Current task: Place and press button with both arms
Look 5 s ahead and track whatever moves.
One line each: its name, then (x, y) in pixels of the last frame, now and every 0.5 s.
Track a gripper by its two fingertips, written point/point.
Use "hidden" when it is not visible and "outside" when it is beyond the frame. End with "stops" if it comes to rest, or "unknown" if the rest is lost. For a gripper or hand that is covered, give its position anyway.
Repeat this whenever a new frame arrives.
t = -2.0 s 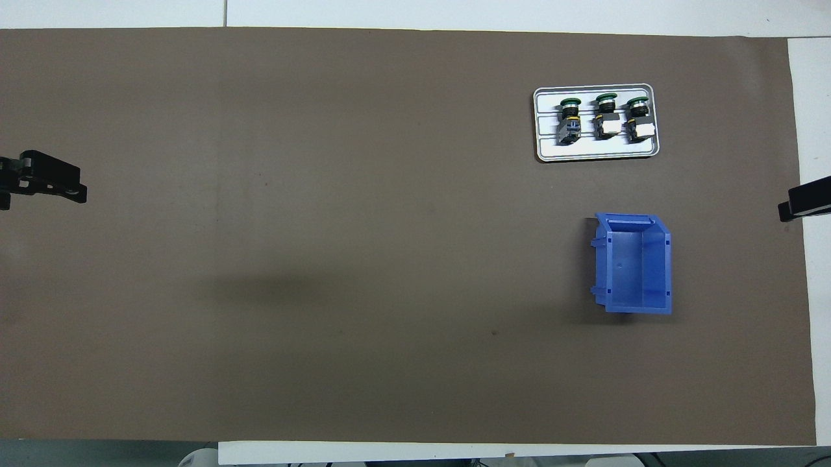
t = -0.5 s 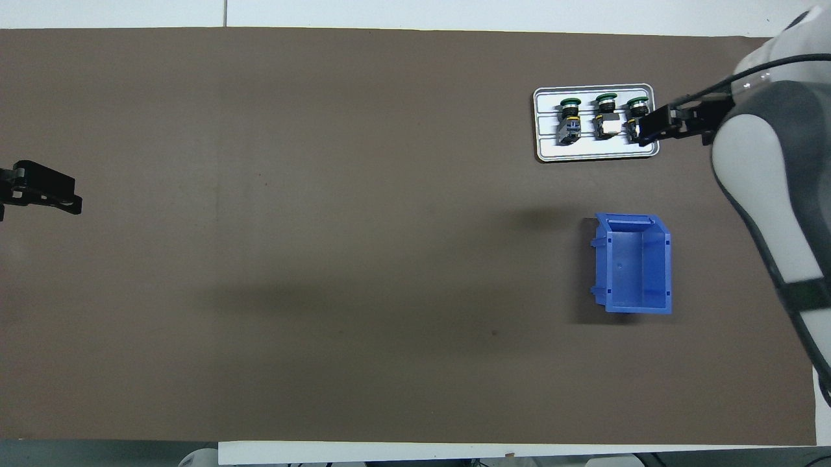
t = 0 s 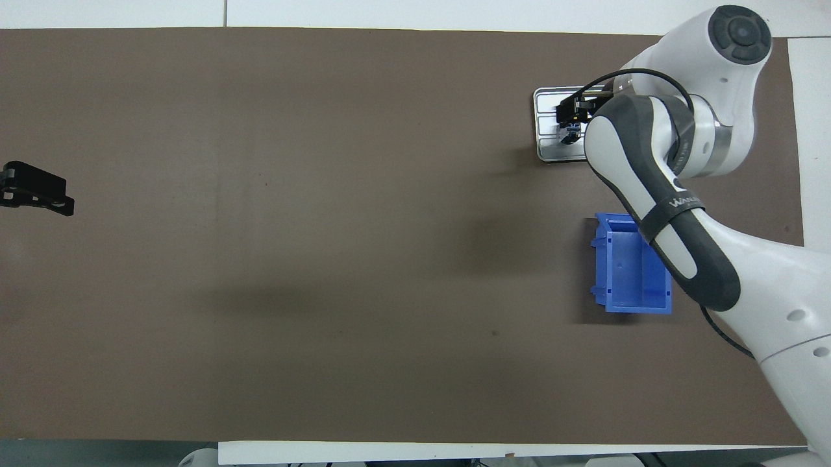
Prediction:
green push button: (569, 122) (569, 122) (569, 122) hidden hidden hidden hidden hidden (397, 239) stops
robot's left gripper: (63, 207)/outside (67, 212)/outside (69, 213)/outside (75, 214)/(1, 221) (72, 214)/outside (67, 215)/outside (65, 215)/outside (65, 214)/outside (107, 208)/(38, 241) (220, 209)/(177, 259) (320, 205)/(301, 258)
robot's right gripper: (612, 121)/(565, 121) (592, 120)/(553, 120) (577, 130)/(556, 130) (565, 135)/(549, 131) (450, 191)/(437, 179) (405, 234)/(403, 218) (391, 245)/(391, 228) (407, 221)/(408, 173) (568, 192)/(546, 135) (777, 212)/(723, 159) outside/(784, 190)

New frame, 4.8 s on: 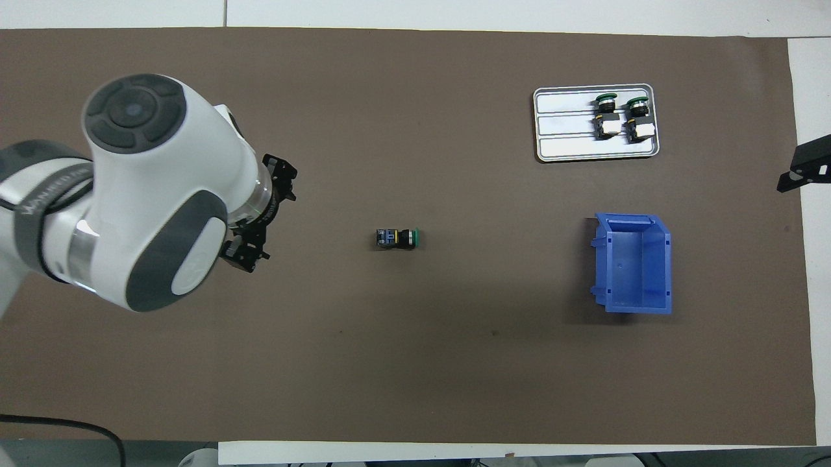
green push button: (397, 239) (397, 239) (397, 239) (397, 239) hidden hidden hidden hidden (360, 210) (353, 211) (347, 215)
robot's left gripper: (285, 198)/(261, 251) (346, 213)/(332, 264) (379, 213)/(373, 261) (401, 215)/(398, 261) (404, 215)/(402, 260) (404, 217)/(403, 259) (404, 229)/(403, 250) (403, 228)/(403, 243) (379, 198)/(378, 215) (356, 208)/(354, 225) (349, 205)/(346, 222)
robot's right gripper: outside/(784, 183) outside/(794, 198) outside/(786, 201) stops

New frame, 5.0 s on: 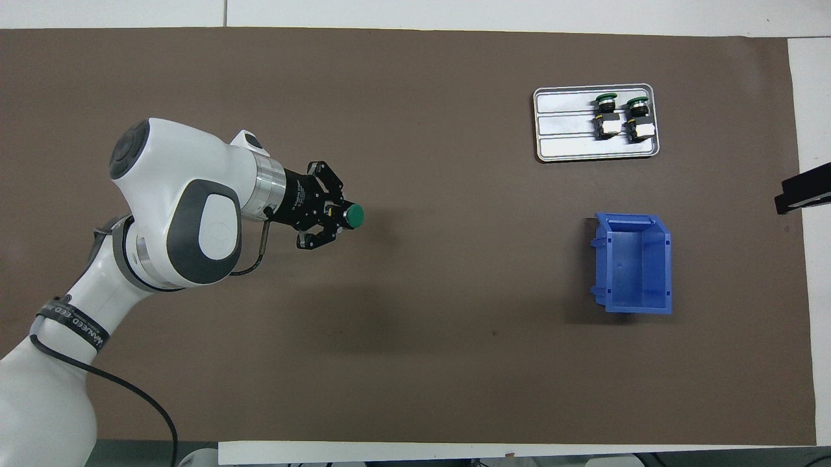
green push button: (347, 215) (335, 213) (325, 210) (330, 214) (331, 212) (336, 215) (337, 215) (341, 219) stops
robot's left gripper: (349, 205)/(347, 223) (343, 200)/(343, 217) (328, 199)/(329, 217) (334, 202)/(335, 220) (335, 200)/(337, 217) (340, 204)/(341, 221) (340, 204)/(341, 221) (346, 212)/(347, 228) stops

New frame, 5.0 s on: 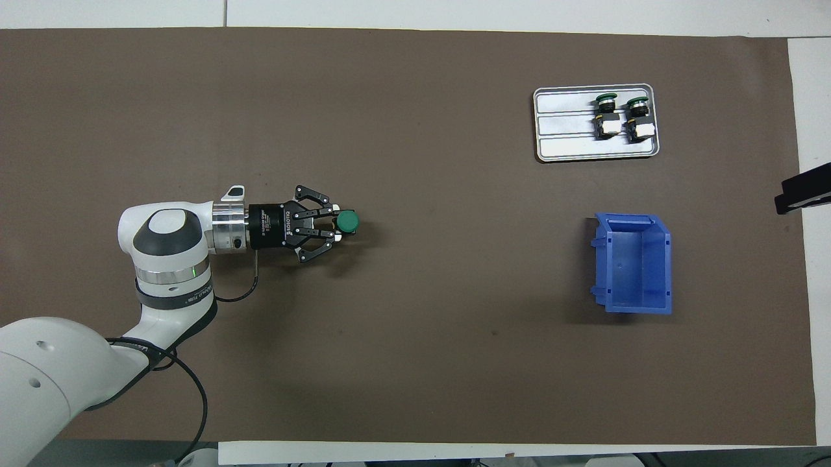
robot's left gripper: (350, 212)/(351, 228) (352, 213)/(353, 229) (353, 214)/(354, 230) (353, 212)/(354, 230) (337, 194)/(341, 240) (326, 189)/(330, 238) (306, 187)/(306, 241) (309, 192)/(293, 243) (302, 192)/(270, 237) (312, 205)/(274, 233) (311, 218)/(293, 226)

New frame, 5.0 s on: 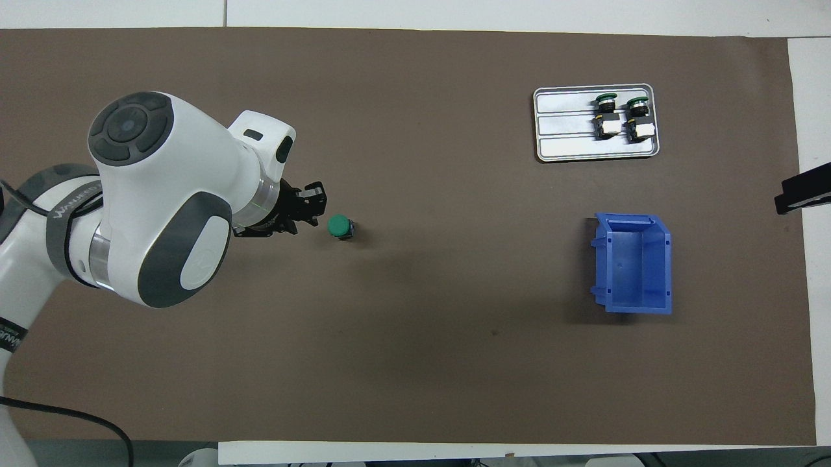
robot's left gripper: (311, 218)/(293, 225) (322, 220)/(317, 221) (336, 226)/(333, 227) (337, 222)/(335, 223) (339, 223)/(338, 223) (336, 219)/(333, 220) (324, 205)/(298, 215) (261, 198)/(207, 214) (165, 216)/(105, 229) (99, 230)/(29, 244) (72, 225)/outside
robot's right gripper: outside/(783, 205) outside/(783, 205) outside/(783, 205) outside/(783, 205) outside/(783, 205) outside/(783, 205) outside/(783, 205) outside/(783, 205) outside/(783, 205) outside/(783, 205) outside/(764, 228)

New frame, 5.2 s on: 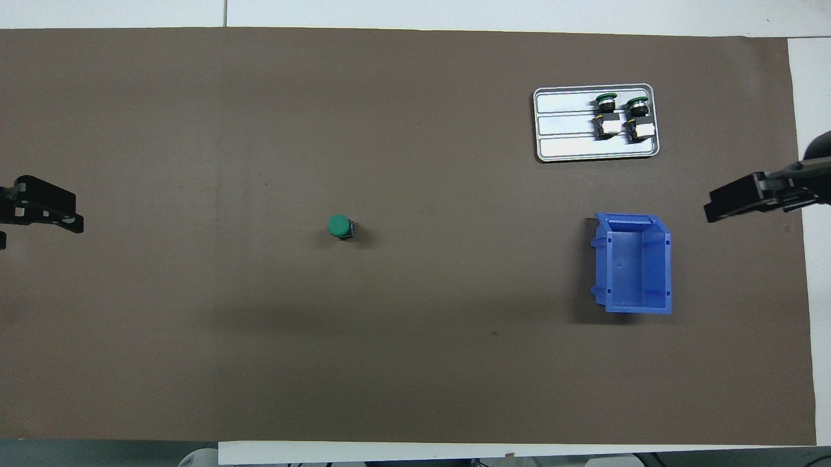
green push button: (340, 227) (340, 227) hidden hidden hidden hidden hidden hidden (635, 245) (666, 248) (645, 243)
robot's left gripper: (73, 225)/outside (50, 228)/outside (36, 227)/outside (41, 223)/outside (39, 218)/outside (35, 211)/outside (38, 209)/outside stops
robot's right gripper: (778, 203)/(707, 213) (529, 201)/(464, 202) (378, 207)/(325, 204) (361, 215)/(313, 215) (368, 227)/(324, 231) (362, 226)/(330, 229) (359, 221)/(339, 223) (432, 192)/(409, 192) (582, 227)/(558, 231) (672, 249)/(648, 254) (648, 245)/(626, 249)

